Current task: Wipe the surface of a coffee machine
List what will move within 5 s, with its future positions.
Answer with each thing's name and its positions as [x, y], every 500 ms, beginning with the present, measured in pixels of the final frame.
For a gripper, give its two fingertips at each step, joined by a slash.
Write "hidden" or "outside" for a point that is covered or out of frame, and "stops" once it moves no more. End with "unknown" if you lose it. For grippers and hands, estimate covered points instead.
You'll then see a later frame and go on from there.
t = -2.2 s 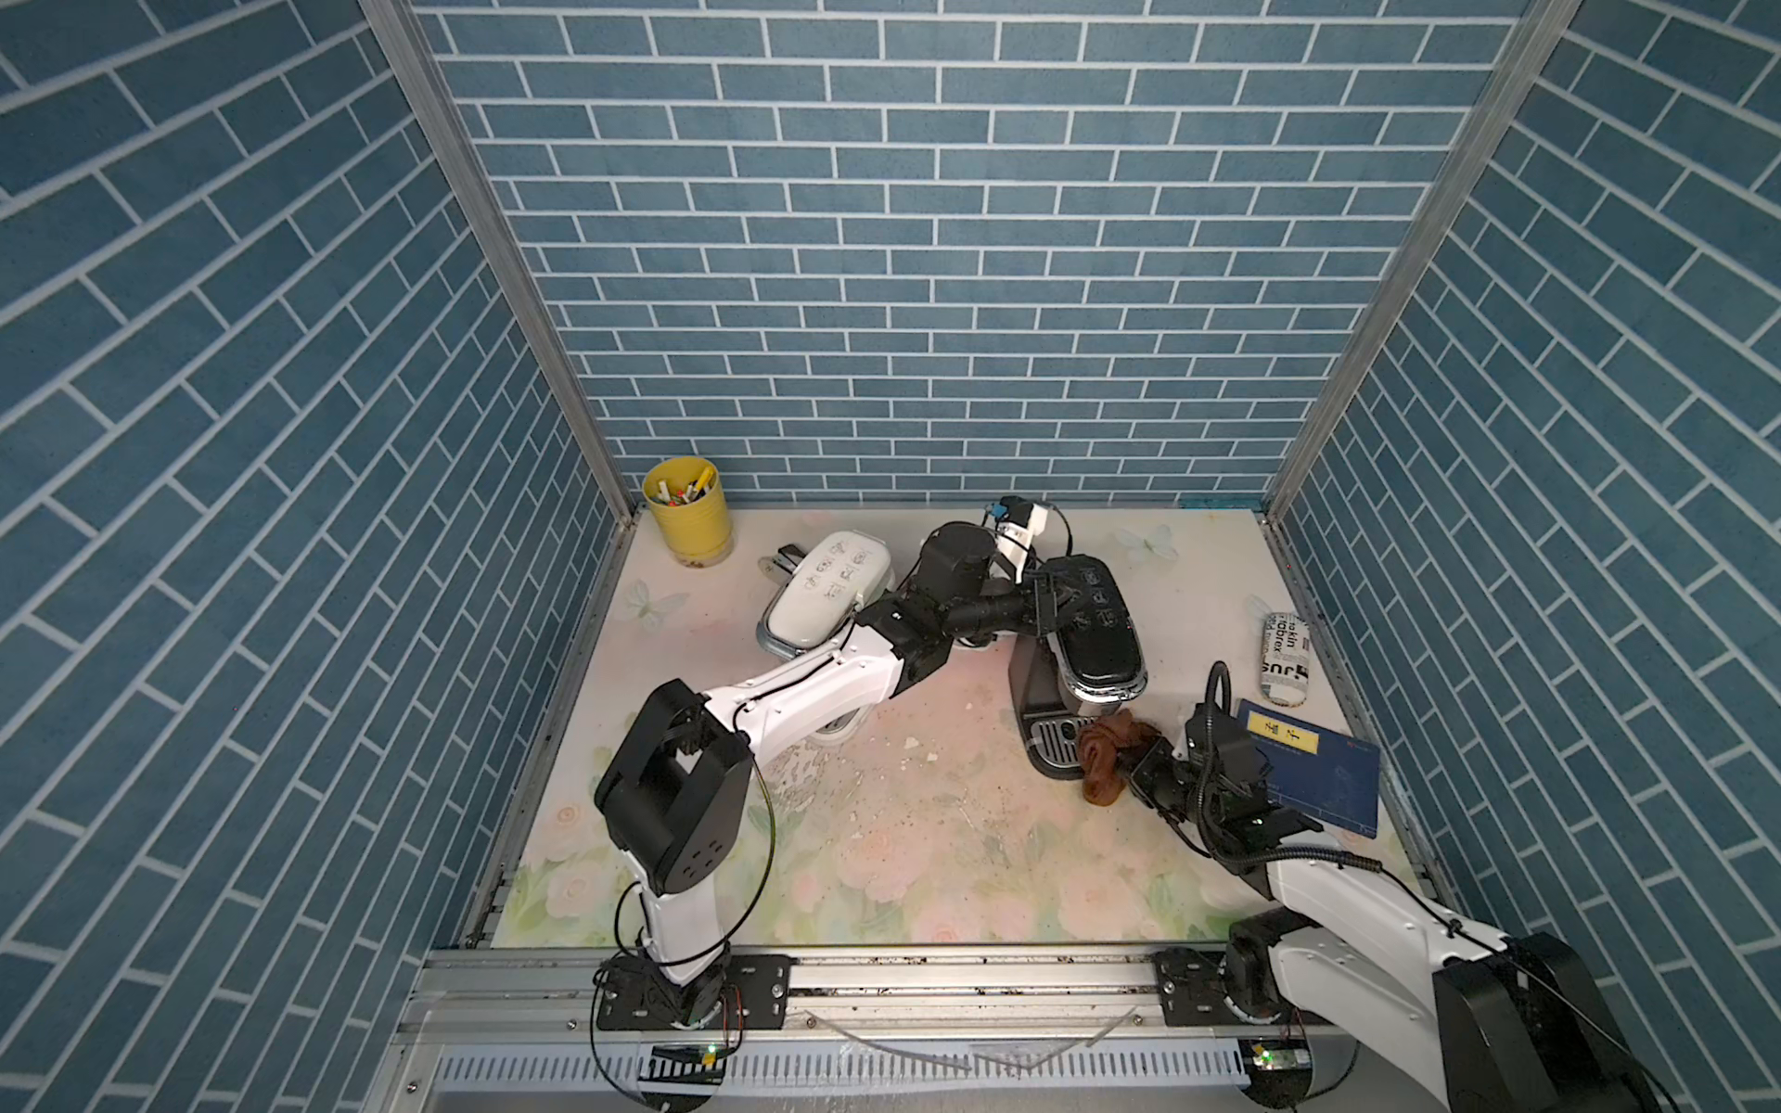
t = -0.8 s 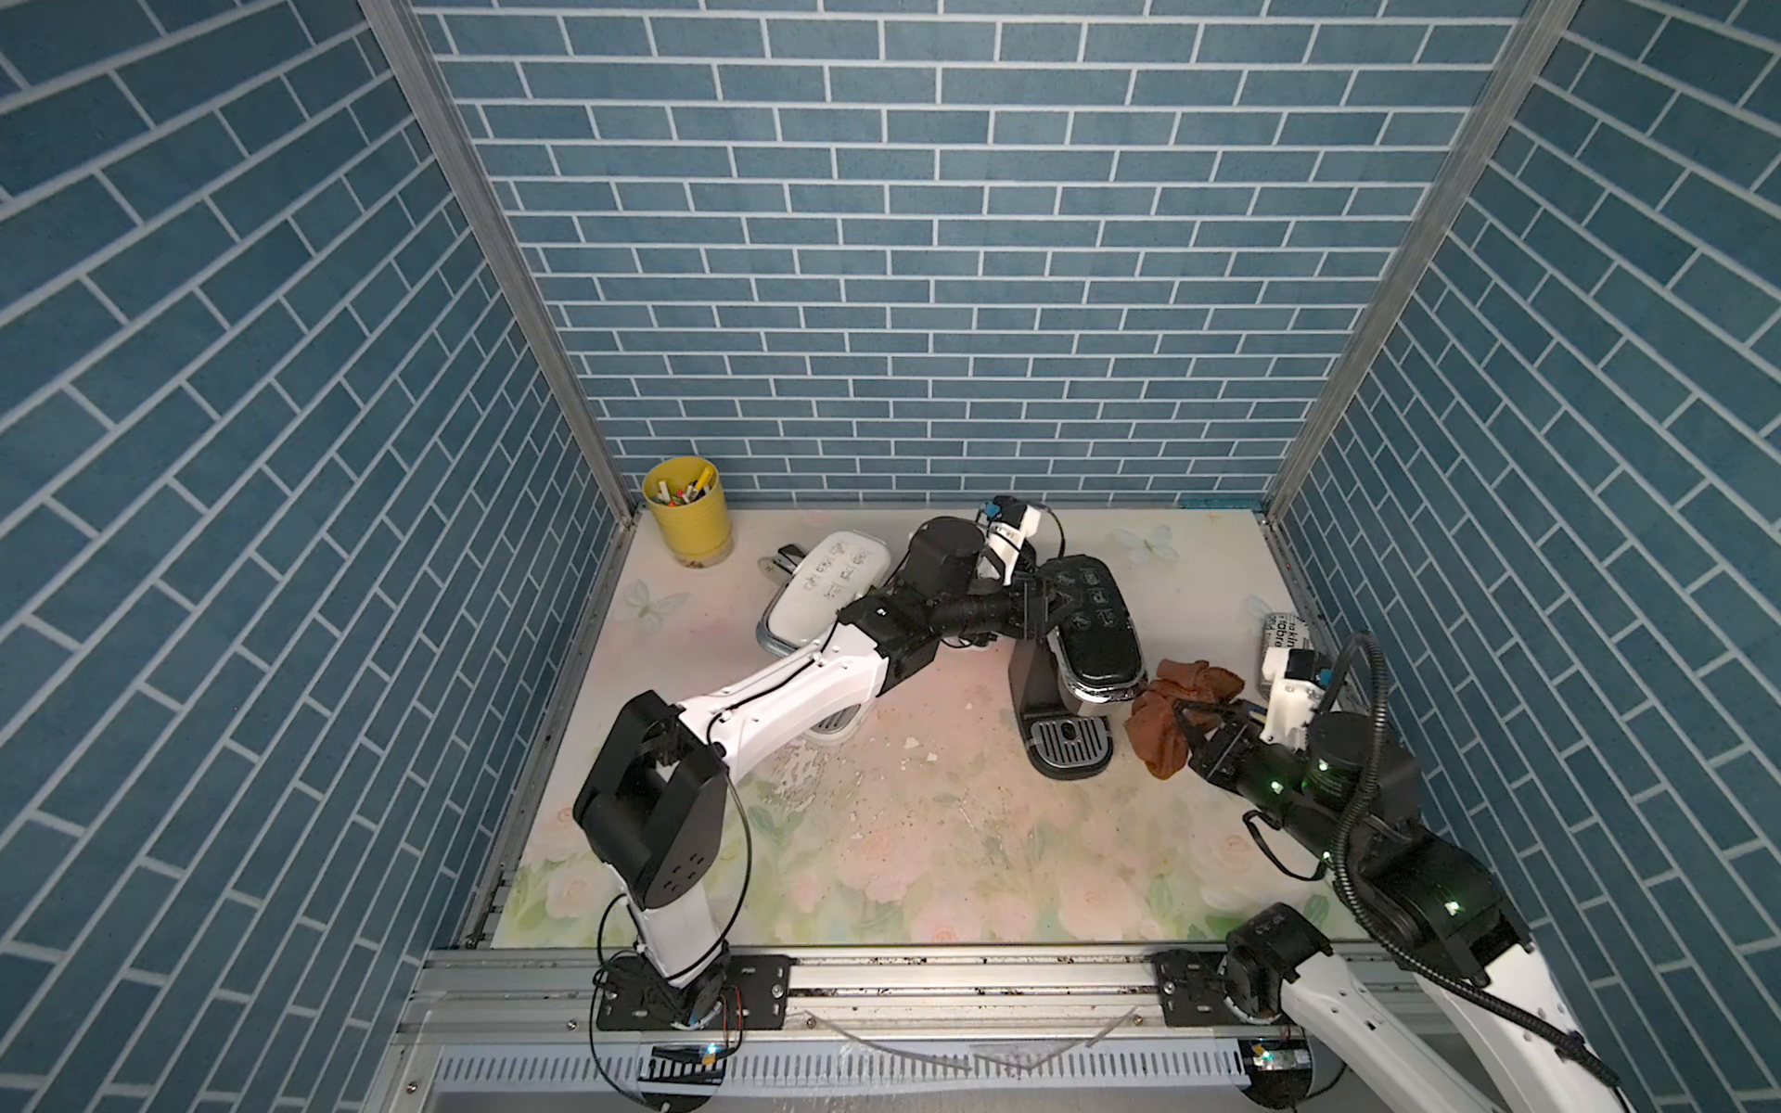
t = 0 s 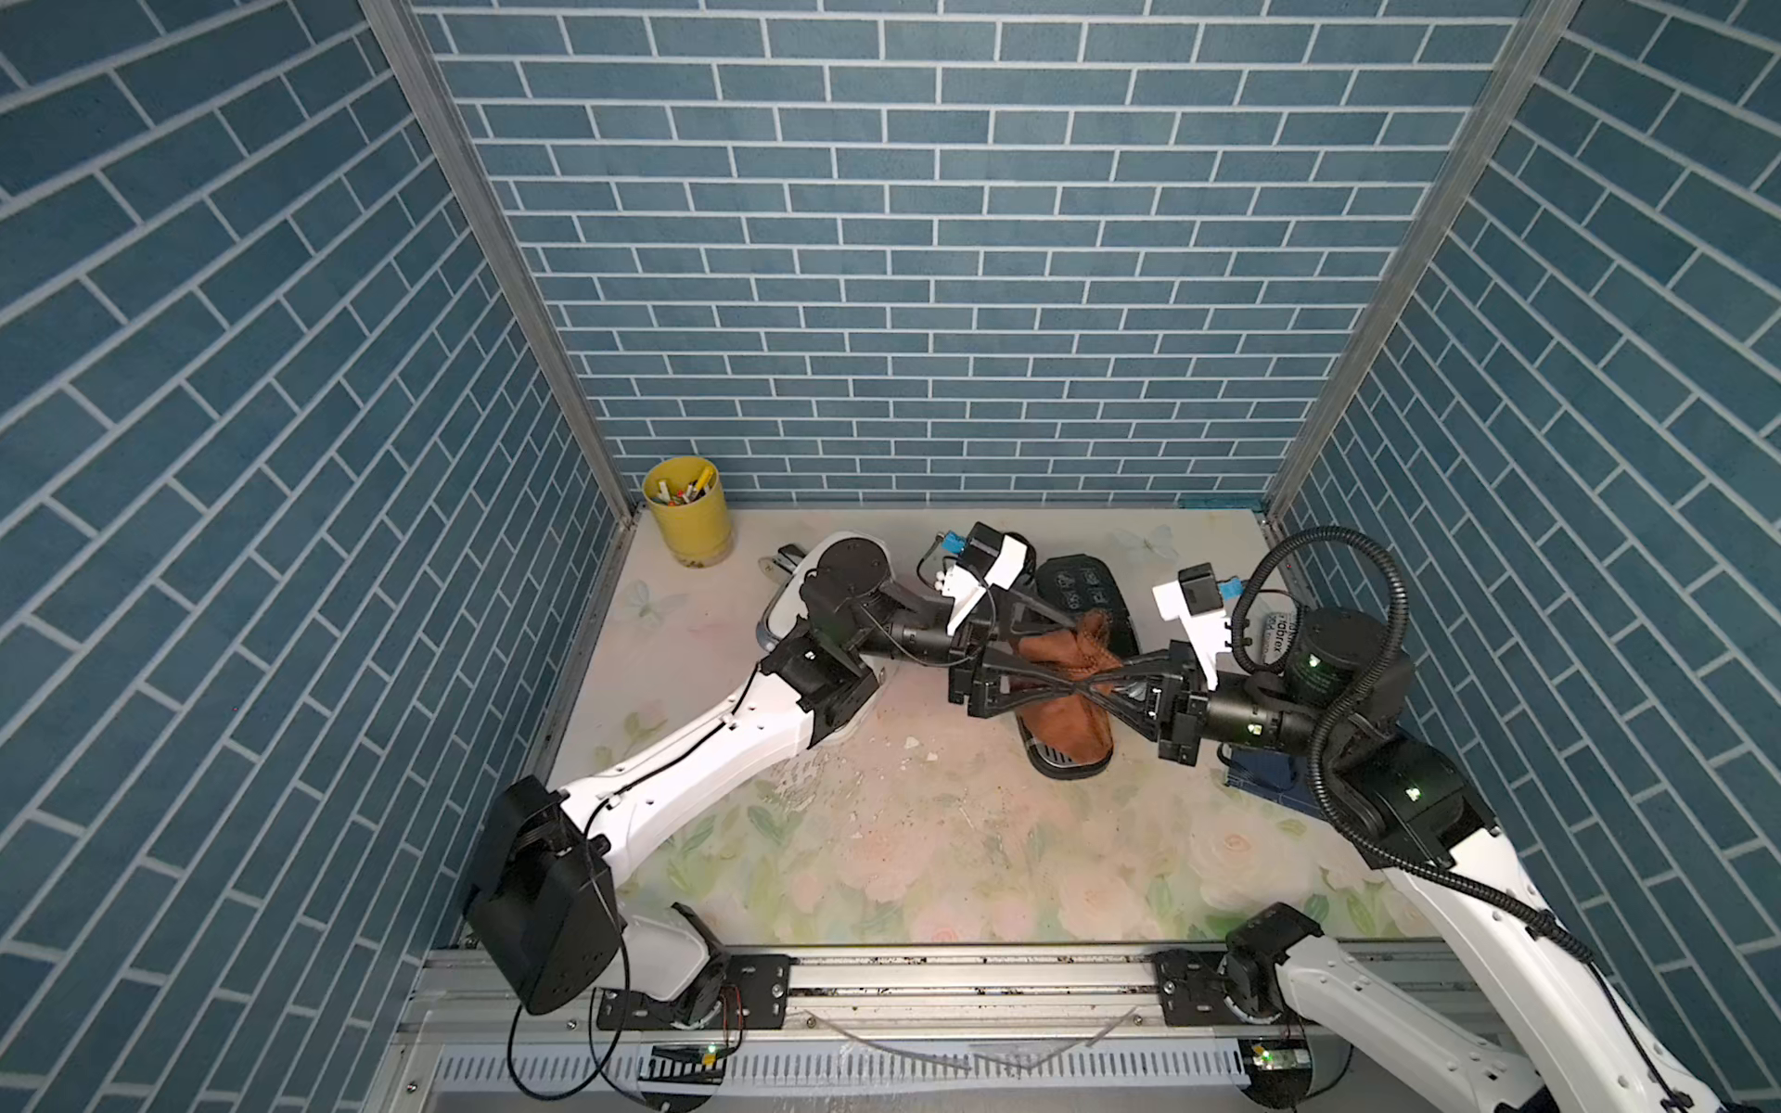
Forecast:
brown cloth: [1069, 684] [1063, 676] [1066, 665] [988, 582] [997, 602] [999, 653] [1010, 636] [1003, 646] [995, 691] [1001, 697] [1012, 707]
robot's left gripper: [1077, 628]/[1071, 685] [1084, 649]/[1074, 677] [1074, 644]/[1072, 647] [979, 565]/[982, 565] [990, 588]/[994, 586] [1007, 640]/[1010, 637] [1011, 626]/[1013, 623] [1016, 621]/[1018, 618] [1003, 689]/[1006, 686] [1008, 693]/[1011, 690] [1018, 672]/[1021, 670]
robot's right gripper: [1077, 679]/[1078, 677] [1078, 661]/[1078, 659] [1089, 644]/[1092, 638] [1093, 582]/[1138, 584] [1080, 604]/[1127, 606] stops

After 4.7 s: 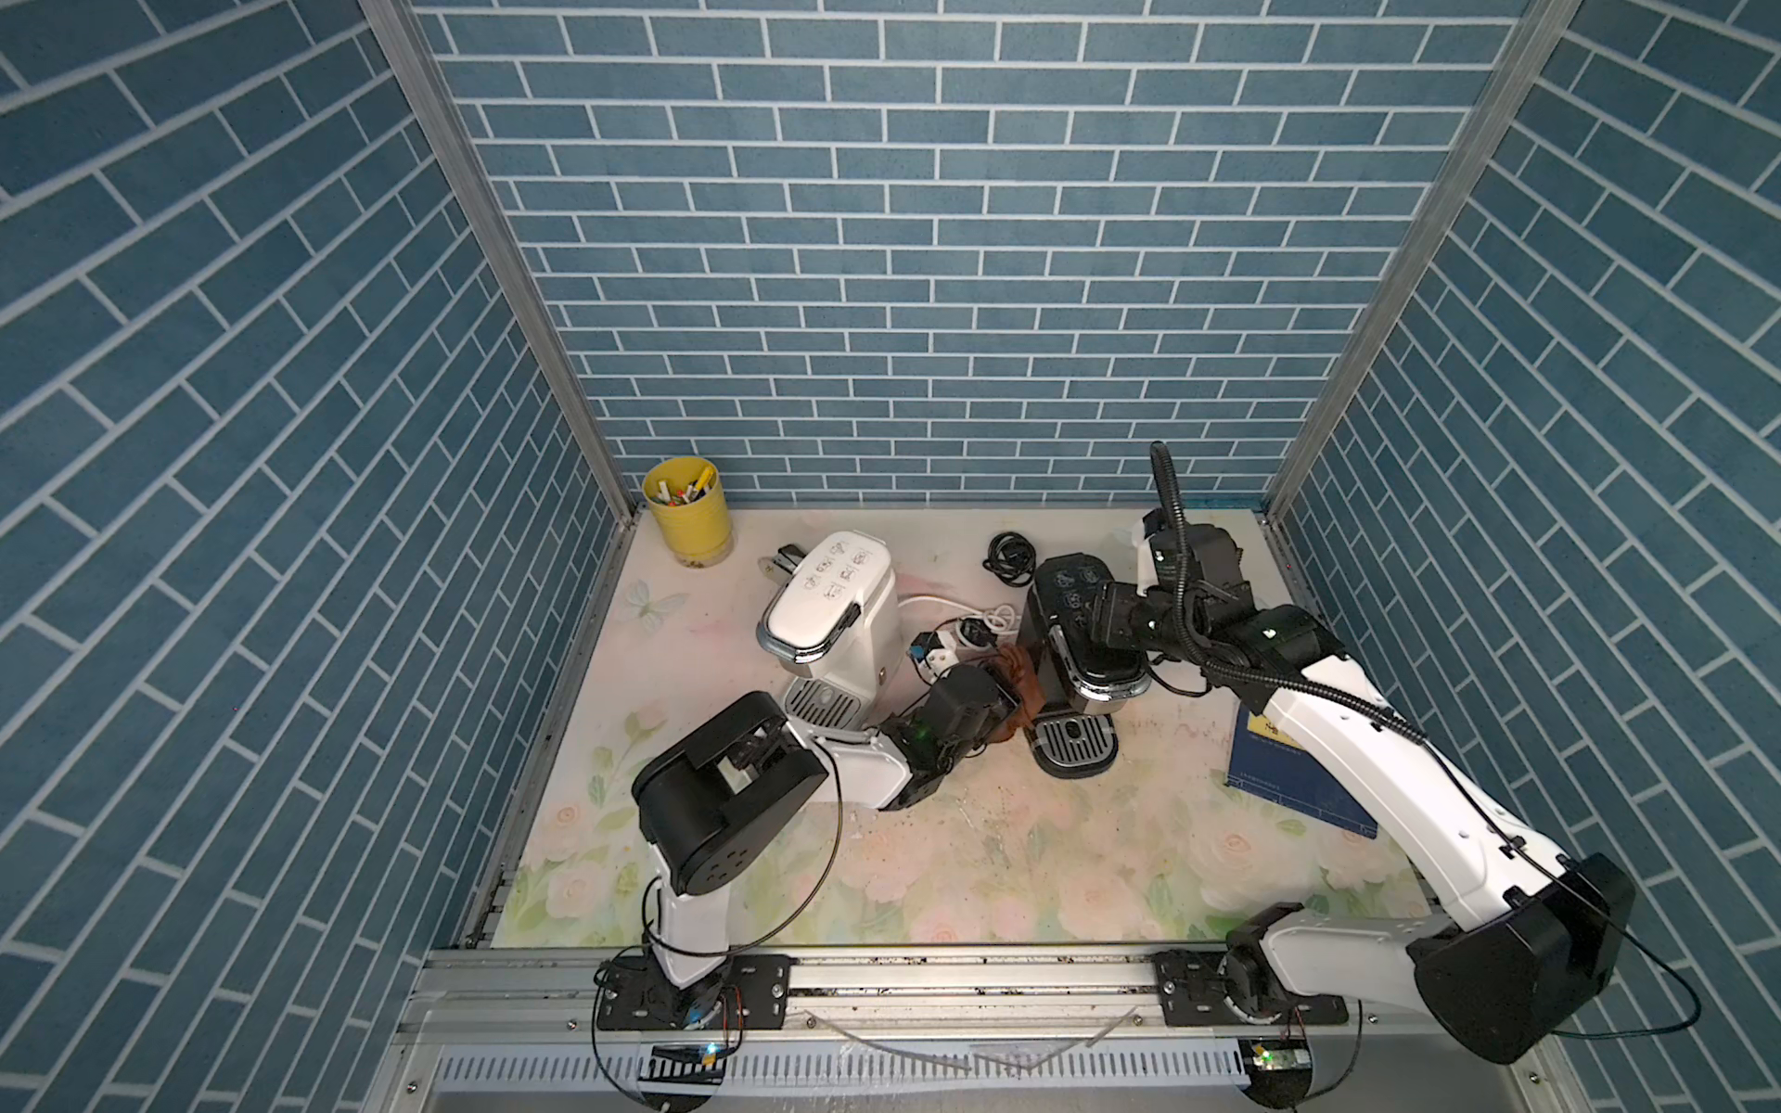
brown cloth: [1005, 693] [1017, 716] [1031, 734] [1053, 731] [1068, 732] [1073, 737] [1059, 727] [1044, 723] [1034, 729] [1066, 752] [1091, 763]
robot's left gripper: [1013, 676]/[1016, 673] [1017, 687]/[1020, 685] [1038, 718]/[1042, 716] [1055, 700]/[1058, 699] [1057, 702]/[1061, 702] [1066, 713]/[1070, 712] [1051, 702]/[1055, 702] [1049, 689]/[1053, 689] [1008, 706]/[1012, 706] [1056, 743]/[1059, 746] [1110, 733]/[1113, 738]

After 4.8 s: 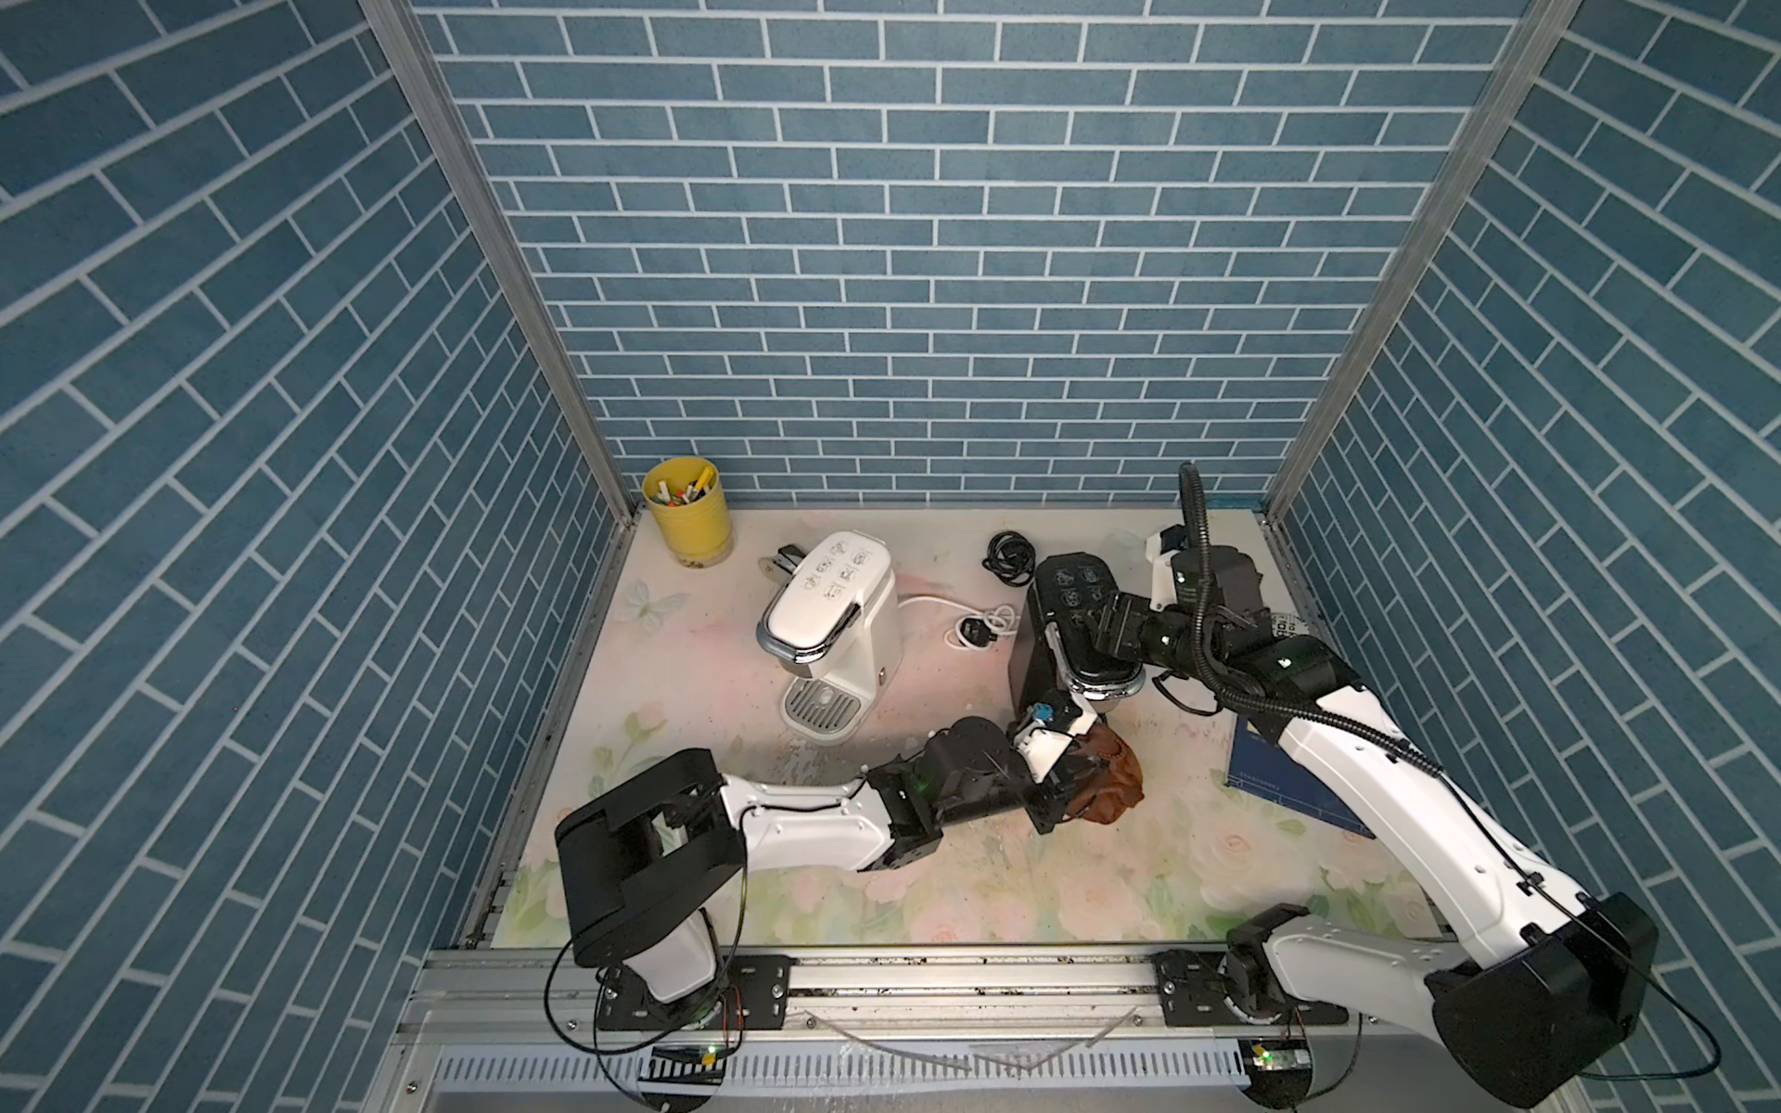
brown cloth: [1096, 771] [1084, 752] [1069, 738] [1048, 729] [1044, 691] [1053, 719] [1071, 734] [1078, 737] [1075, 735] [1086, 740] [1106, 749]
robot's left gripper: [1102, 755]/[1106, 760] [1098, 727]/[1101, 732] [1076, 711]/[1080, 716] [1039, 730]/[1043, 734] [1044, 676]/[1048, 679] [1055, 705]/[1059, 708] [1065, 722]/[1069, 724] [1086, 711]/[1090, 714] [1092, 703]/[1096, 706] [1066, 707]/[1070, 709] [1082, 730]/[1086, 732]

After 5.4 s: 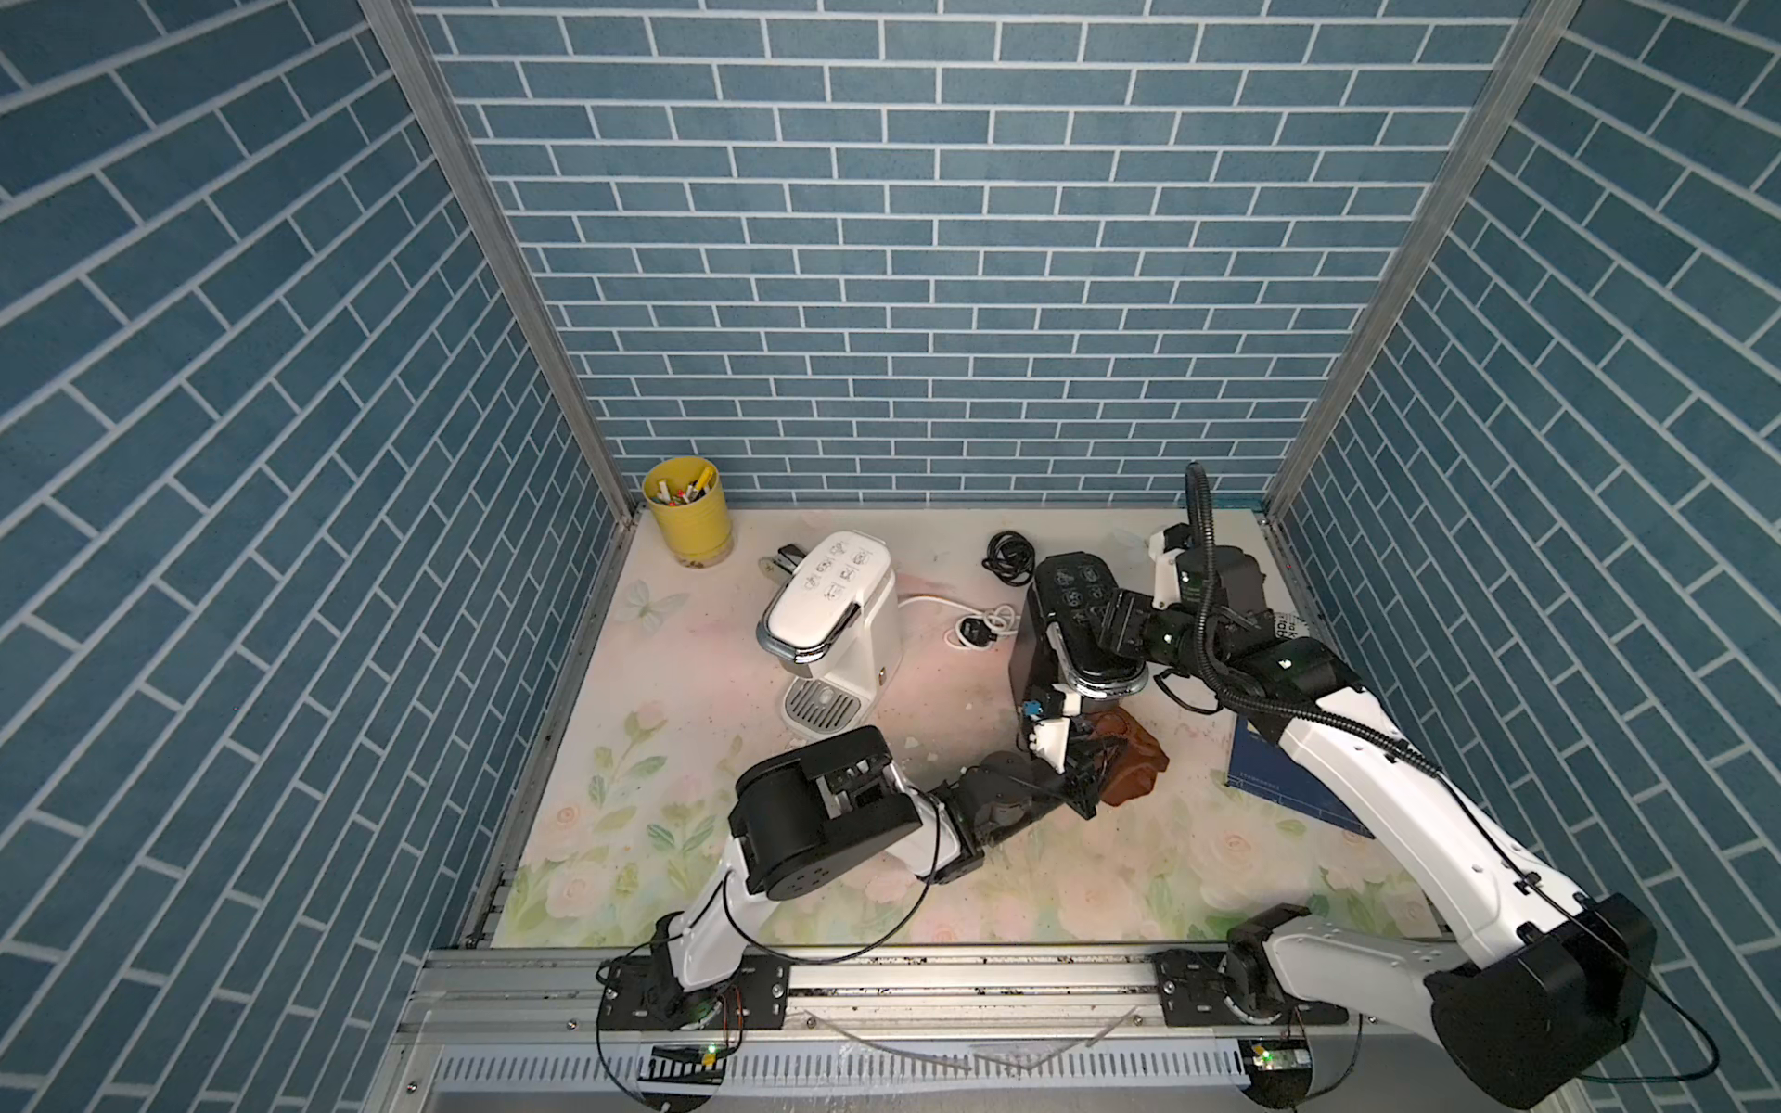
brown cloth: [1121, 757] [1124, 764] [1084, 756] [1007, 656] [977, 652] [967, 666] [959, 666] [955, 662] [962, 639] [973, 575] [952, 573]
robot's left gripper: [1121, 736]/[1125, 739] [1128, 740]/[1132, 743] [1080, 750]/[1084, 753] [1016, 645]/[1021, 650] [986, 644]/[991, 650] [983, 660]/[987, 667] [984, 674]/[988, 680] [970, 669]/[974, 676] [915, 620]/[957, 666] [771, 566]/[833, 580] [753, 572]/[804, 572]
robot's right gripper: [1087, 614]/[1126, 624] [1093, 617]/[1135, 627] [1110, 633]/[1156, 641] [1043, 600]/[1077, 596] [978, 633]/[1000, 625] [956, 682]/[968, 675] [955, 682]/[966, 675] [963, 663]/[964, 662] [971, 636]/[977, 635] [983, 565]/[991, 564] [959, 569]/[967, 568]

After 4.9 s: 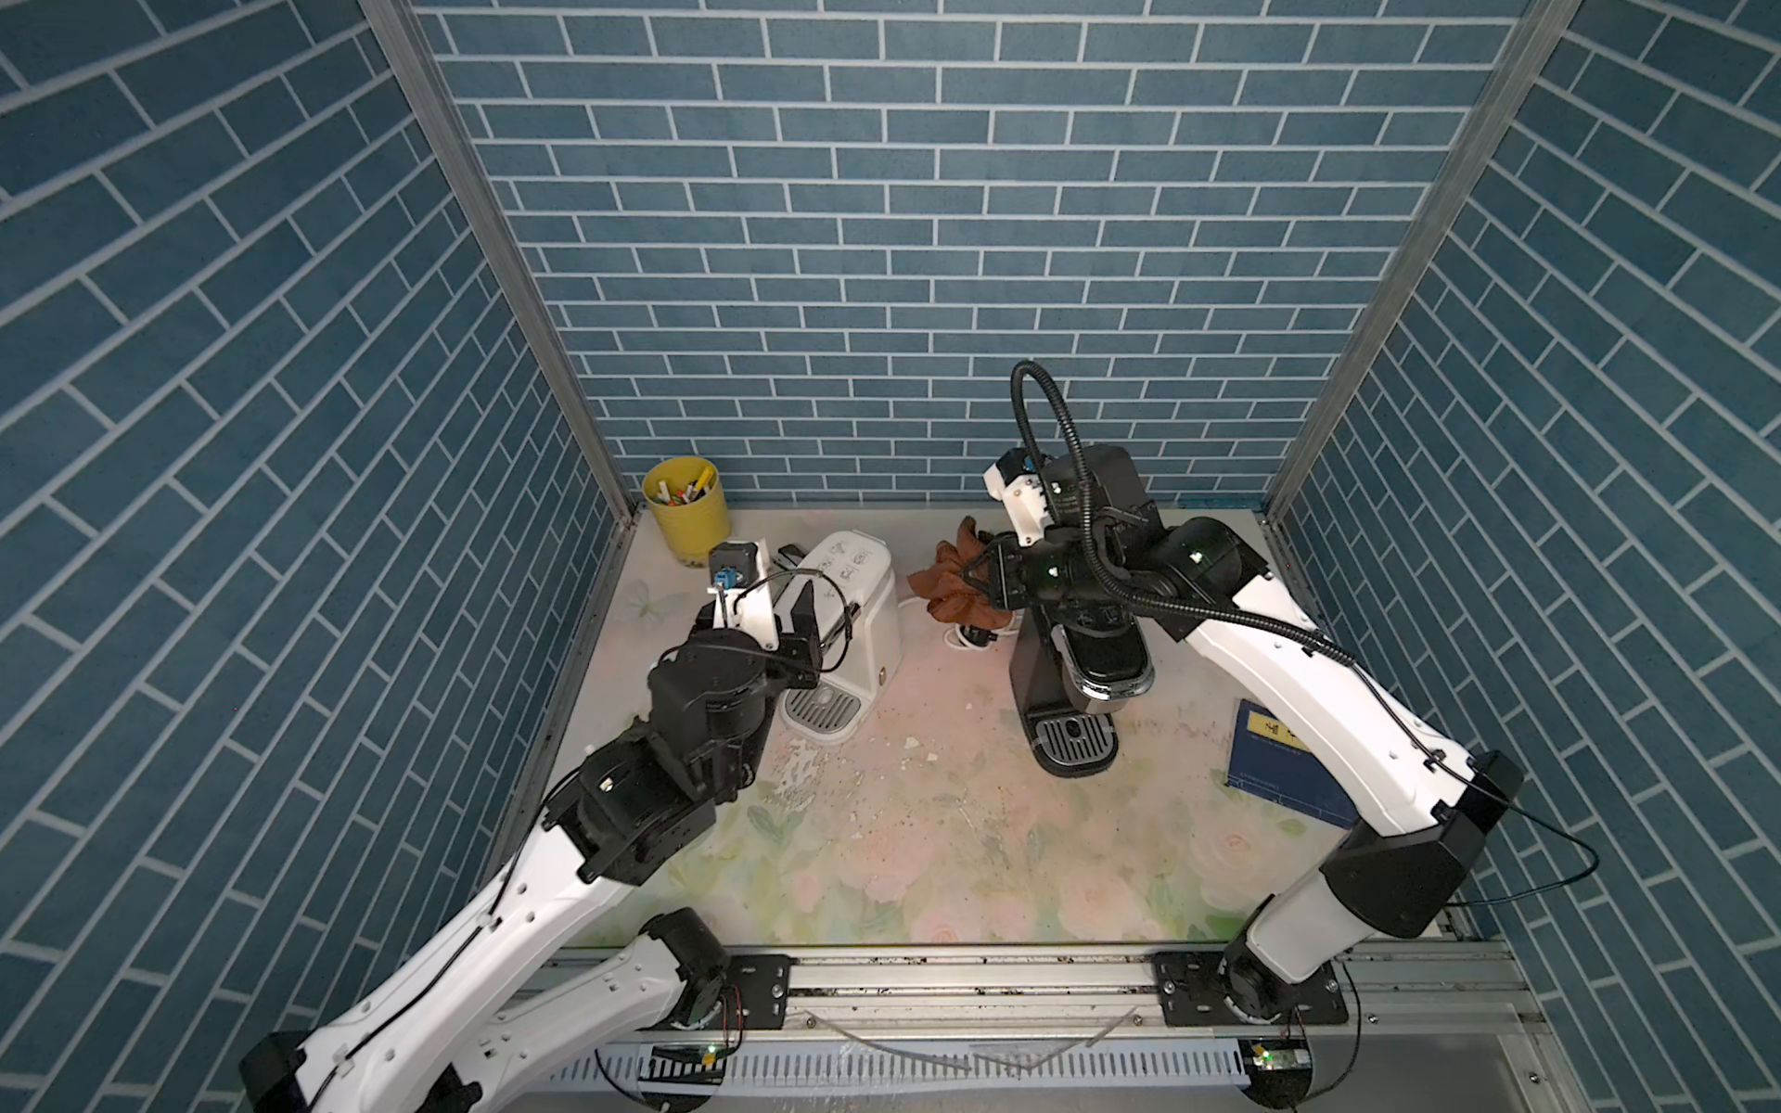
brown cloth: [960, 579] [929, 557] [909, 545] [894, 536] [880, 548] [870, 562] [842, 593] [844, 569] [824, 589] [817, 595] [816, 603]
robot's left gripper: [757, 583]/[809, 584] [671, 501]/[705, 490] [679, 541]/[693, 532] [714, 541]/[723, 534] [749, 592]/[755, 586] [775, 589]/[780, 584] [793, 622]/[797, 618] stops
robot's right gripper: [965, 573]/[973, 572] [930, 549]/[938, 548] [910, 532]/[918, 531] [904, 533]/[912, 532] [886, 539]/[894, 538] [874, 550]/[882, 548] [839, 578]/[846, 576] [861, 564]/[868, 563] [837, 561]/[844, 559] [834, 609]/[841, 606] [833, 552]/[840, 551]

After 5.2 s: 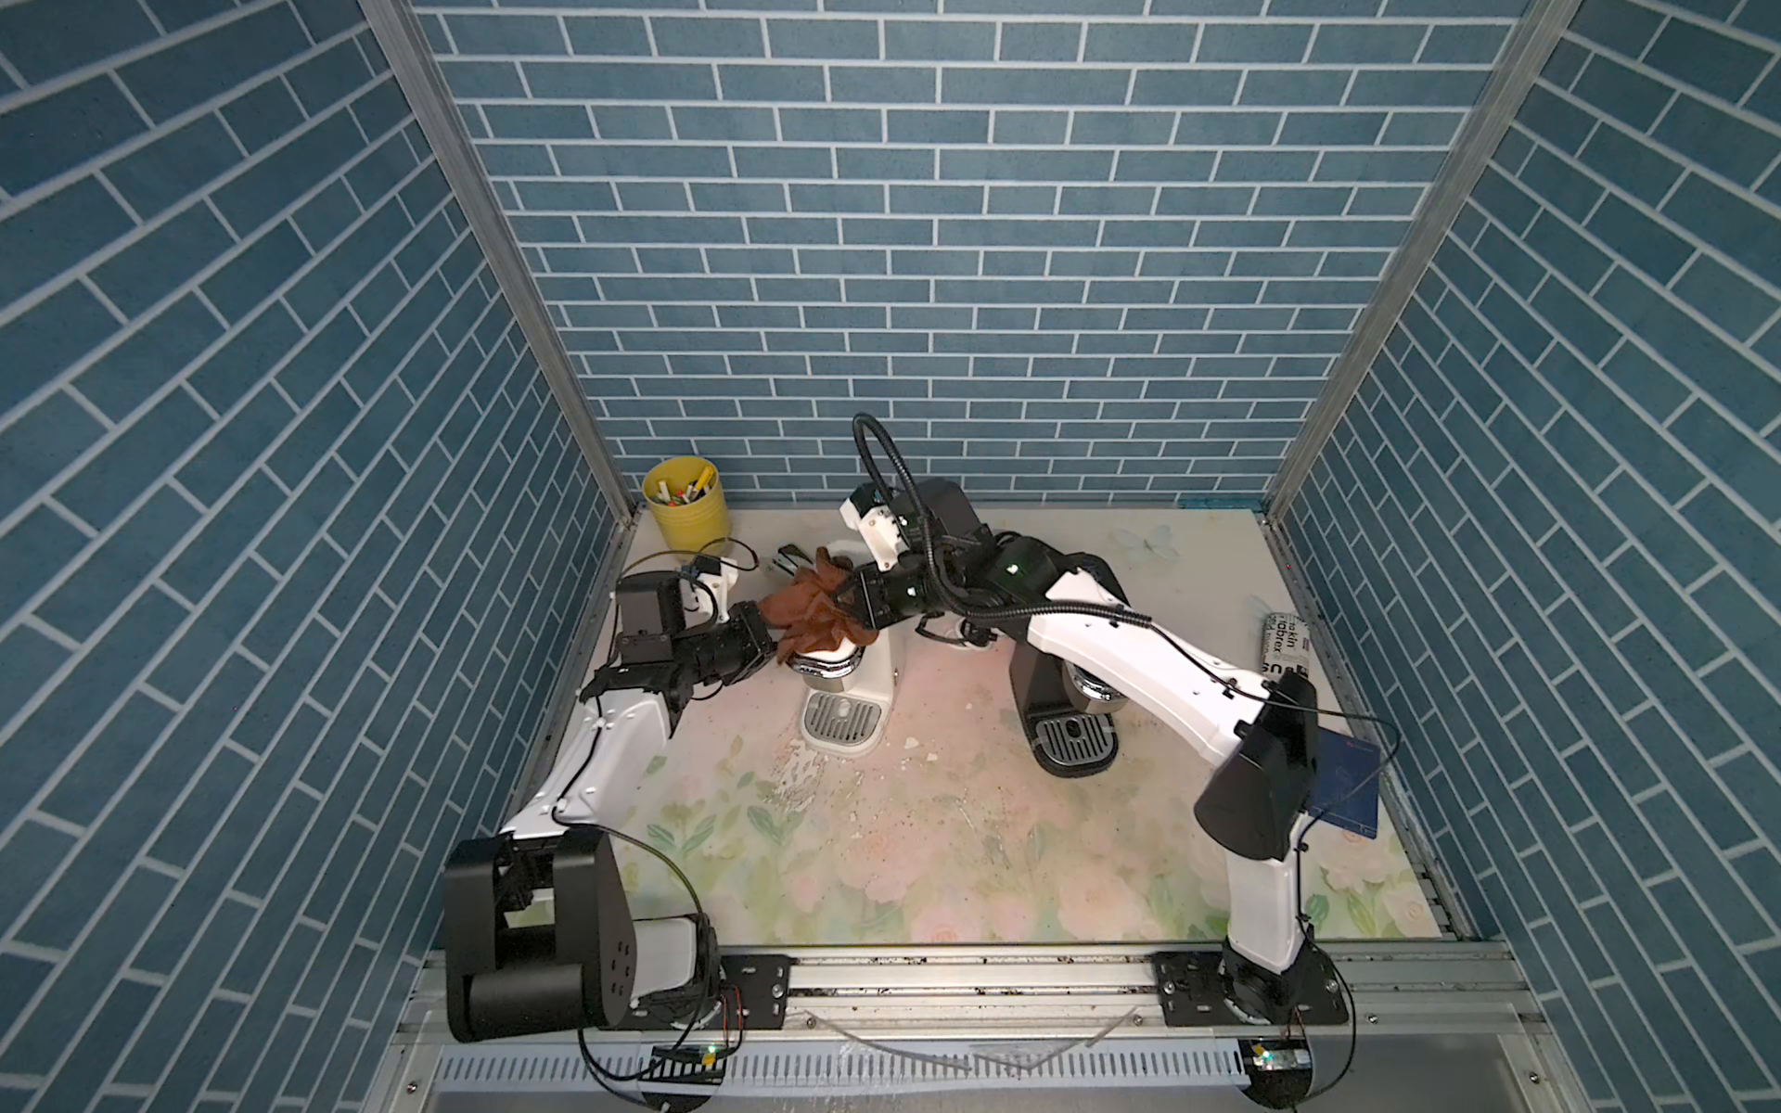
brown cloth: [815, 609] [810, 654] [793, 671] [809, 712] [863, 676] [908, 624] [913, 618] [907, 634] [907, 647] stops
robot's right gripper: [835, 600]/[842, 598] [820, 641]/[826, 639] [804, 660]/[810, 655] [835, 706]/[840, 699] [873, 673]/[879, 666] [940, 589]/[948, 586] [912, 630]/[919, 629] [896, 595]/[903, 594] [901, 644]/[907, 643] [901, 624]/[908, 623] [901, 657]/[907, 656]

